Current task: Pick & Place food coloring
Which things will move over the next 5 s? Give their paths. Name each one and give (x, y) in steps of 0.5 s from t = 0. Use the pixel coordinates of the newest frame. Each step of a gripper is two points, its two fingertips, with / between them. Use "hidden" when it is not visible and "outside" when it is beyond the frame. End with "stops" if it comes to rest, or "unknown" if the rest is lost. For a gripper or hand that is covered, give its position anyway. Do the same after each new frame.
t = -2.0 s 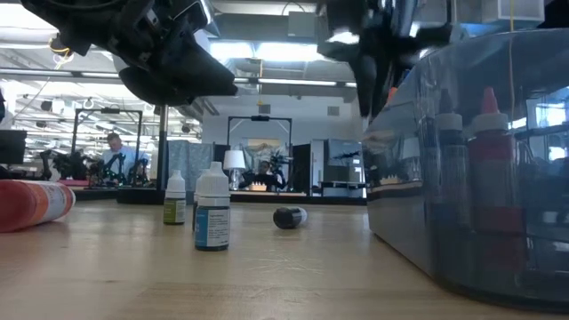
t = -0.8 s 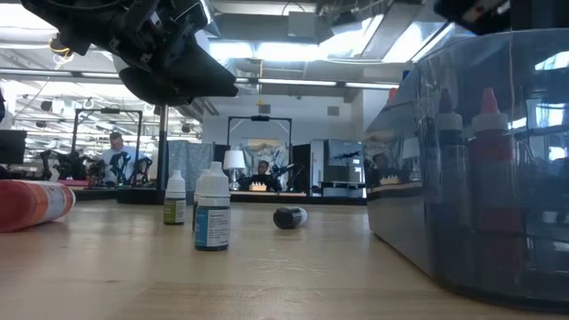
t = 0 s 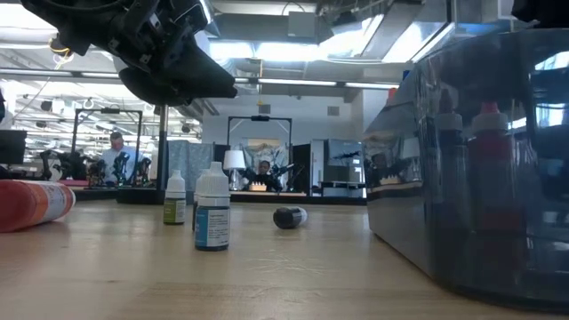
robot's left gripper: (238, 92)/(235, 83) (238, 92)/(235, 83) (238, 92)/(235, 83) (236, 91)/(233, 80) (238, 87)/(234, 76) (230, 81)/(226, 70) (230, 78)/(225, 67) (232, 82)/(223, 63) (228, 82)/(212, 54) (210, 110)/(193, 88) (201, 173)/(182, 169)
robot's right gripper: outside outside outside outside outside outside/(548, 66) stops

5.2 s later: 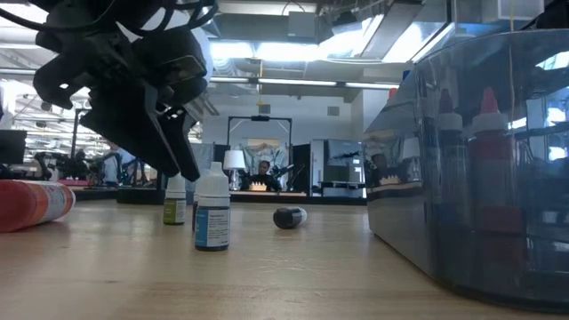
translucent gray plastic caddy: (480, 171) (480, 171) (480, 171) (480, 171) (480, 171) (480, 171) (463, 169) (446, 169) (446, 169) (436, 169) (418, 169)
small green-label dropper bottle: (175, 198) (176, 198) (176, 198) (177, 198) (176, 198) (175, 196) (175, 195) (185, 151) (289, 60) (341, 64) (357, 133)
large blue-tipped squeeze bottle: (407, 151) (407, 151) (407, 151) (407, 151) (407, 151) (407, 151) (377, 161) (350, 164) (350, 164) (347, 164) (341, 165)
large pink-tipped squeeze bottle: (493, 178) (493, 178) (493, 178) (493, 178) (493, 178) (493, 178) (462, 176) (434, 175) stops
robot's left gripper: (199, 179)/(179, 176) (193, 194)/(175, 198) (189, 194)/(181, 196) (188, 194)/(183, 195) (187, 194)/(182, 194) (187, 193)/(182, 193) (186, 191)/(181, 191) (199, 148)/(194, 146) (283, 22)/(278, 15) (390, 40)/(389, 32) (390, 136)/(390, 133)
robot's right gripper: outside/(547, 67) outside/(546, 67) outside/(546, 67) outside/(546, 67) outside outside outside/(543, 194) (534, 195)/(504, 188) (528, 196)/(500, 190) (540, 200)/(509, 194) (542, 199)/(510, 193)

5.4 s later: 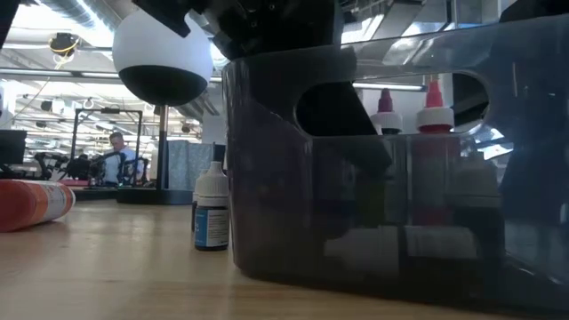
small green-label dropper bottle: (371, 188) (371, 189) (374, 197) (378, 204) stops
small dark-label dropper bottle: (204, 204) (204, 204) (204, 204) (204, 204) (204, 204) (204, 204) (204, 204) (204, 204) (217, 174) (250, 100) (282, 27)
robot's left gripper: (380, 169)/(379, 168) (380, 169)/(379, 168) (380, 170)/(379, 168) (375, 118)/(370, 107) (265, 51)/(254, 41) (205, 153)/(195, 154) (224, 144)/(221, 146) (218, 170)/(209, 173) (217, 195)/(210, 199) (214, 170)/(210, 171) (286, 19)/(280, 10)
robot's right gripper: (542, 198)/(509, 193) (542, 199)/(510, 193) (542, 199)/(510, 193) (542, 199)/(510, 193) (565, 207)/(526, 201) (565, 207)/(525, 201) stops

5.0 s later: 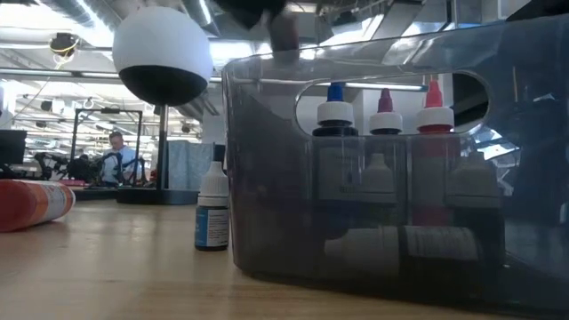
translucent gray plastic caddy: (405, 169) (403, 169) (357, 168) (295, 166) stops
small green-label dropper bottle: (378, 204) (378, 204) (361, 205) (340, 205) stops
small dark-label dropper bottle: (282, 27) (325, 141) (326, 194) (305, 203) stops
small blue-label dropper bottle: (212, 209) (212, 209) (182, 207) (140, 205) (140, 205) (140, 205) (140, 205) (140, 205) (140, 205) (148, 204) (192, 136)
large blue-tipped squeeze bottle: (336, 166) (336, 166) (319, 166) (297, 165) stops
large pink-tipped squeeze bottle: (435, 172) (435, 172) (420, 171) (400, 169) stops
robot's left gripper: (286, 19)/(280, 10) (322, 94)/(317, 89) (317, 176)/(312, 175) (321, 174)/(313, 172) (311, 116)/(301, 107) (206, 79)/(190, 69) (174, 135)/(149, 129) (165, 159)/(135, 158) (166, 191)/(141, 193) (164, 190)/(157, 191) (186, 113)/(181, 111)

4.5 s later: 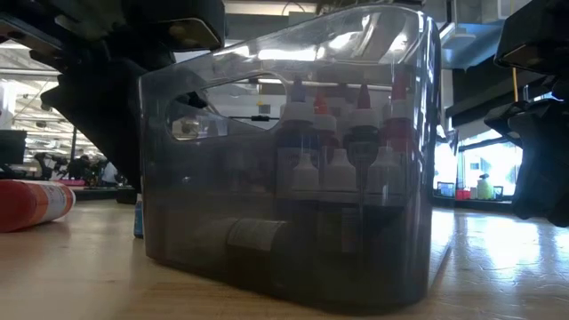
translucent gray plastic caddy: (295, 166) (295, 166) (295, 166) (284, 168) (276, 170) (276, 170) (276, 170) (276, 170) (276, 170) (296, 174) (349, 180)
small green-label dropper bottle: (340, 205) (340, 205) (340, 205) (323, 204) (311, 203) (311, 203) (311, 203) (311, 203) (311, 203) (315, 201) (327, 198)
small dark-label dropper bottle: (305, 204) (305, 204) (305, 204) (292, 204) (284, 204) (284, 204) (284, 204) (284, 204) (284, 204) (291, 202) (309, 199)
small blue-label dropper bottle: (148, 204) (192, 136) (237, 69) (249, 142) (250, 196) (246, 198) (243, 201) (241, 202) (241, 202) (250, 200) (281, 198)
large blue-tipped squeeze bottle: (297, 165) (297, 165) (297, 165) (288, 165) (283, 165) (283, 165) (283, 165) (283, 165) (283, 165) (293, 166) (341, 168)
large pink-tipped squeeze bottle: (400, 169) (400, 169) (400, 169) (393, 167) (388, 165) (388, 165) (388, 165) (388, 165) (388, 165) (397, 165) (433, 164)
robot's left gripper: (164, 190)/(157, 191) (186, 113)/(181, 111) (243, 40)/(238, 35) (255, 154)/(248, 153) (258, 183)/(246, 183) (255, 181)/(243, 181) (258, 171)/(240, 168) (173, 22)/outside (70, 125)/(29, 96) (161, 167)/(153, 161) (206, 169)/(206, 166)
robot's right gripper: (561, 210)/(524, 202) (561, 210)/(524, 202) (562, 210)/(524, 202) (561, 209)/(524, 202) (561, 209)/(524, 202) (562, 210)/(524, 202) (562, 210)/(524, 202) (566, 212)/(527, 204) (490, 195)/(469, 186) (490, 189)/(458, 183) outside/(524, 201)

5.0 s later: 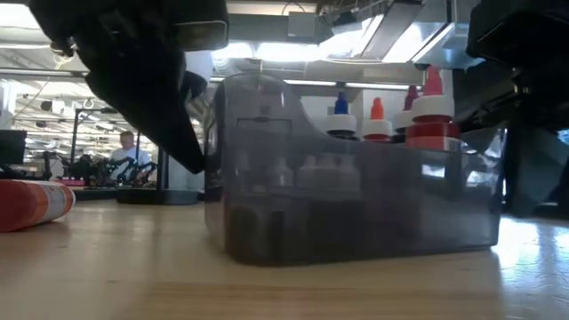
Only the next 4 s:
translucent gray plastic caddy: (349, 180) (382, 182) (402, 183) stops
small green-label dropper bottle: (327, 198) (351, 198) (365, 197) stops
small dark-label dropper bottle: (309, 199) (335, 199) (350, 198) stops
small blue-label dropper bottle: (281, 198) (305, 198) (319, 197) stops
large blue-tipped squeeze bottle: (341, 168) (368, 169) (383, 169) stops
large pink-tipped squeeze bottle: (433, 164) (462, 164) (479, 164) stops
robot's left gripper: (206, 169)/(206, 166) (244, 180)/(245, 177) (217, 178)/(212, 178) (231, 170)/(230, 173) (233, 164)/(231, 165) (253, 166)/(250, 166) (280, 153)/(274, 152) (286, 160)/(280, 158) (281, 202)/(276, 204)
robot's right gripper: outside/(524, 201) outside outside outside outside outside outside outside outside

